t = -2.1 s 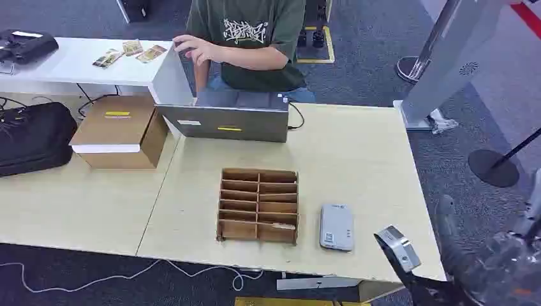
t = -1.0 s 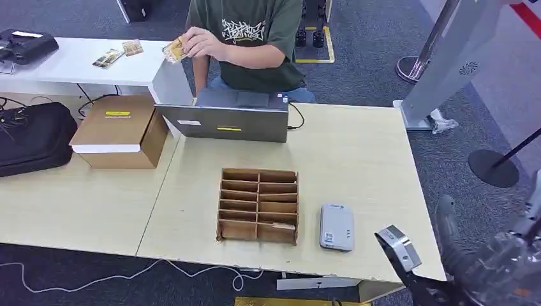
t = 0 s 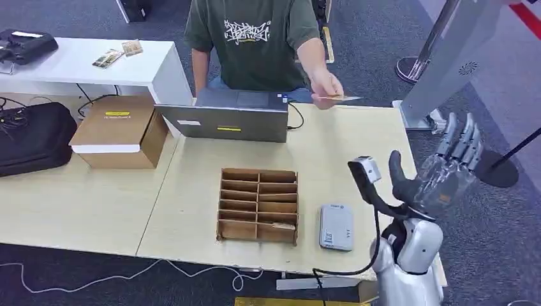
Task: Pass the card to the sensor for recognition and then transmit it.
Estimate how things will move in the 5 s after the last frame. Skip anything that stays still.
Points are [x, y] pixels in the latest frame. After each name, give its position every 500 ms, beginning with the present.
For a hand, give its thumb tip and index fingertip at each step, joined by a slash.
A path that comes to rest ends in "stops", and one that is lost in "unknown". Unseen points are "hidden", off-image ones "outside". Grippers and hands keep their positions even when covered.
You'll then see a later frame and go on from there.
yellow printed card: [341, 98] [347, 104] [335, 111] [326, 117] [328, 113] [330, 110] [336, 108] [348, 107] [360, 117] [369, 127] [376, 137]
robot hand: [395, 154]/[452, 115] [347, 117]/[365, 68] [335, 122]/[338, 76] [326, 126]/[318, 85] [328, 119]/[322, 96] [331, 114]/[326, 104] [336, 112]/[333, 104] [353, 111]/[360, 104] [364, 122]/[370, 115] [377, 133]/[383, 125] [388, 145]/[394, 135]
human hand on the right: [333, 94]/[341, 100] [349, 95]/[356, 101] [338, 103]/[345, 109] [330, 108]/[337, 115] [332, 104]/[339, 110] [328, 100]/[333, 105] [305, 96]/[301, 102] [300, 111]/[303, 119] stops

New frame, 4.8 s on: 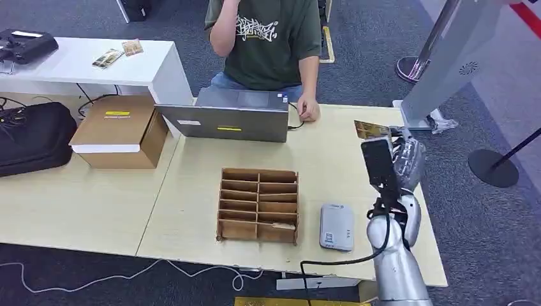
yellow printed card: [373, 132] [381, 144] [388, 156] [390, 173] [387, 192] [376, 205] [355, 213] [346, 216] [337, 219] [335, 214] [356, 197]
robot hand: [385, 140]/[391, 130] [391, 151]/[398, 143] [397, 162]/[404, 155] [398, 180]/[406, 172] [396, 199]/[403, 192] [385, 211]/[391, 204] [363, 217]/[370, 212] [354, 220]/[361, 214] [345, 222]/[353, 216] [343, 220]/[351, 213] [363, 205]/[372, 198]

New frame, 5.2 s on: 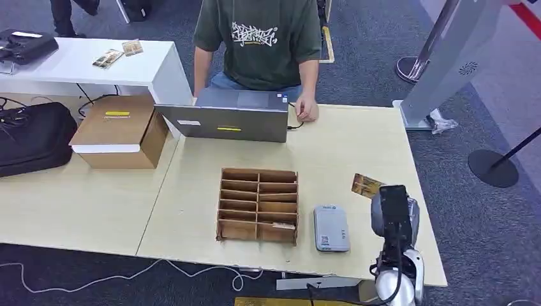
yellow printed card: [369, 188] [419, 181] [446, 187] [478, 184] [456, 174] [449, 160] [423, 121] [351, 63] [325, 68] [324, 75] [323, 75]
robot hand: [377, 197]/[385, 190] [431, 192]/[442, 188] [452, 198]/[466, 195] [485, 198]/[500, 196] [466, 189]/[478, 184] [459, 173]/[471, 169] [432, 133]/[444, 129] [359, 72]/[369, 64] [331, 73]/[326, 62] [330, 80]/[325, 69] [330, 81]/[324, 65]
human hand on the right: [298, 111]/[300, 118] [299, 110]/[300, 118] [303, 108]/[301, 115] [301, 104]/[297, 110] [310, 86]/[302, 93] [325, 69]/[315, 76] [334, 67]/[327, 74] [340, 62]/[342, 71] [322, 64]/[326, 73] [322, 70]/[326, 78] [321, 70]/[325, 78]

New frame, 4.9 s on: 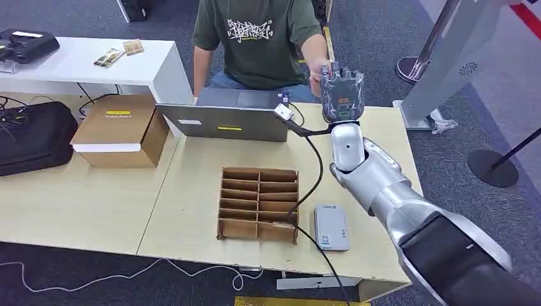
yellow printed card: [325, 75] [315, 72] [242, 66] [169, 61] [155, 60] stops
robot hand: [330, 80]/[325, 69] [327, 83]/[321, 48] [343, 87]/[349, 44] [359, 91]/[377, 40] [406, 85]/[438, 30] [450, 105]/[483, 47] [478, 165]/[488, 107] [489, 206]/[493, 150] [476, 219]/[495, 166] [463, 231]/[497, 182] [426, 236]/[462, 189]
human hand on the right: [323, 71]/[326, 79] [315, 68]/[318, 76] [302, 81]/[306, 88] [288, 94]/[294, 101] [289, 99]/[294, 106] [292, 102]/[296, 108] [292, 102]/[296, 108] [292, 102]/[297, 108] outside outside outside

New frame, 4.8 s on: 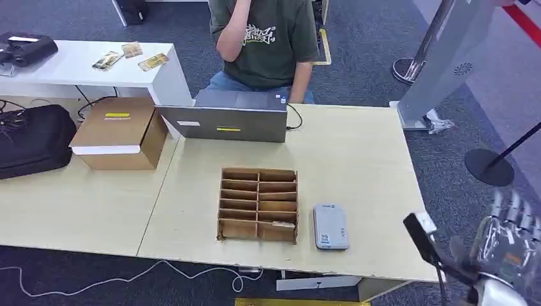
robot hand: [456, 238]/[498, 192] [382, 234]/[409, 185] [331, 227]/[348, 177] [357, 221]/[382, 172] [331, 250]/[342, 198] [320, 262]/[325, 209] [305, 262]/[309, 208] [284, 252]/[287, 200] [280, 252]/[280, 202] [281, 250]/[277, 202] [277, 254]/[267, 211]

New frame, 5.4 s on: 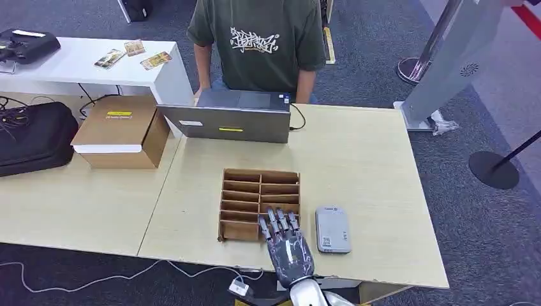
robot hand: [276, 258]/[261, 219] [277, 252]/[266, 212] [281, 241]/[270, 196] [284, 237]/[274, 194] [284, 238]/[274, 197] [285, 239]/[277, 198] [287, 241]/[282, 198] [289, 242]/[288, 196] [291, 243]/[294, 195] [283, 244]/[285, 196] [282, 245]/[284, 197]

